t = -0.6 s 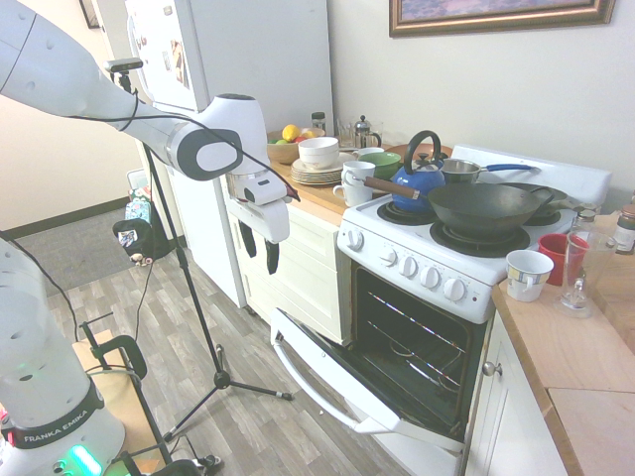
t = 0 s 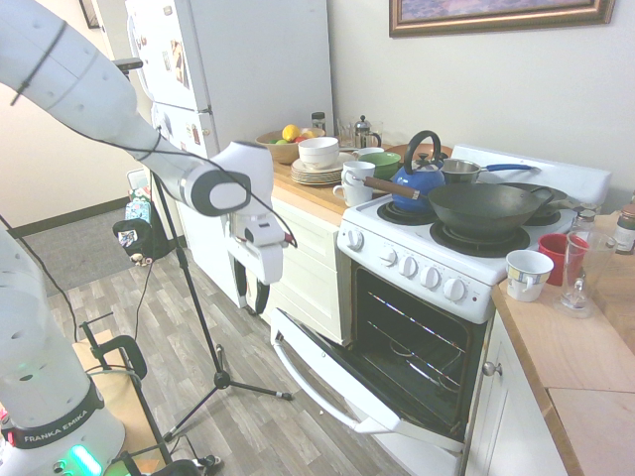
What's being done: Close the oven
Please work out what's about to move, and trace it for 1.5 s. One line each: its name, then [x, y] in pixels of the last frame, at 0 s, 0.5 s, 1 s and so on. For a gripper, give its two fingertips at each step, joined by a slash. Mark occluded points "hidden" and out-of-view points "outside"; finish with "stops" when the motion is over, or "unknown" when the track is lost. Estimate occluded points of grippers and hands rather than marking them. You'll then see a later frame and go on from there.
robot gripper: [242, 295]/[258, 313] [255, 330]/[271, 350] [268, 365]/[285, 387] [292, 353]/[308, 374]

